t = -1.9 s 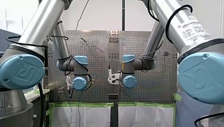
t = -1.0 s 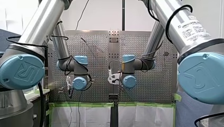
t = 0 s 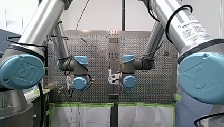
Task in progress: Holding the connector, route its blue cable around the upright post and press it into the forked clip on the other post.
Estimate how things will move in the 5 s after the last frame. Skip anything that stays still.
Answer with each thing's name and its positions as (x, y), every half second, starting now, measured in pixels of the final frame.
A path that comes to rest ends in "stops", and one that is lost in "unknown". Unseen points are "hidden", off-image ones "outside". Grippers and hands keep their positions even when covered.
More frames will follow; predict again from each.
blue cable with connector: (79, 103) (79, 103) (79, 103) (79, 103) (79, 103) (79, 103) (79, 103) (80, 103) (81, 102) (82, 102) (80, 95)
robot's left gripper: (88, 77) (88, 77) (88, 77) (88, 77) (88, 77) (88, 77) (88, 77) (90, 80) (91, 80) (90, 76) (89, 69)
robot's right gripper: (120, 75) (120, 75) (120, 75) (120, 75) (120, 75) (120, 76) (120, 81) (120, 81) (120, 81) (119, 76) (119, 61)

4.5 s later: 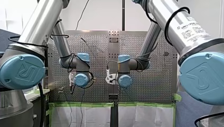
blue cable with connector: (82, 102) (80, 95) (79, 89) (77, 82) (76, 79) (73, 76) (71, 75) (69, 75) (70, 76) (74, 79) (75, 81)
robot's left gripper: (90, 76) (89, 69) (85, 60) (82, 49) (78, 36) (74, 25) (72, 26) (69, 33) (71, 38) (74, 46) (76, 48)
robot's right gripper: (119, 76) (119, 61) (115, 46) (113, 40) (112, 37) (109, 33) (108, 33) (110, 33) (110, 38) (111, 42) (111, 50)

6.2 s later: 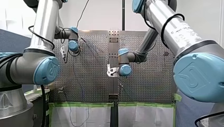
blue cable with connector: (82, 86) (87, 84) (88, 82) (89, 80) (91, 80) (93, 80) stops
robot's right gripper: (117, 73) (120, 80) (123, 90) (130, 100) (134, 108) (138, 115) (141, 109) (142, 100) (141, 92) (138, 84) (141, 87)

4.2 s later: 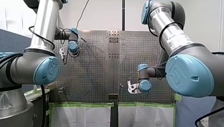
robot's left gripper: (75, 52) (75, 53) (75, 53) (77, 53) (78, 55) (71, 56) (66, 54) (64, 41) (68, 31) (74, 26) (80, 29)

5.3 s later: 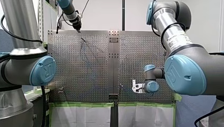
robot's left gripper: (79, 29) (76, 29) (74, 31) (73, 32) (71, 33) (72, 32) (79, 35) (81, 46) (84, 46) (85, 44) (84, 42)

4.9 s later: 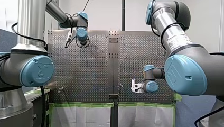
blue cable with connector: (94, 80) (94, 80) (94, 80) (94, 80) (94, 80) (94, 80) (94, 81) (94, 82) (95, 83) (96, 84) (97, 86)
robot's left gripper: (84, 42) (84, 43) (82, 44) (83, 44) (82, 46) (83, 48) (84, 54) (87, 61) (88, 64) (87, 70) (88, 76)

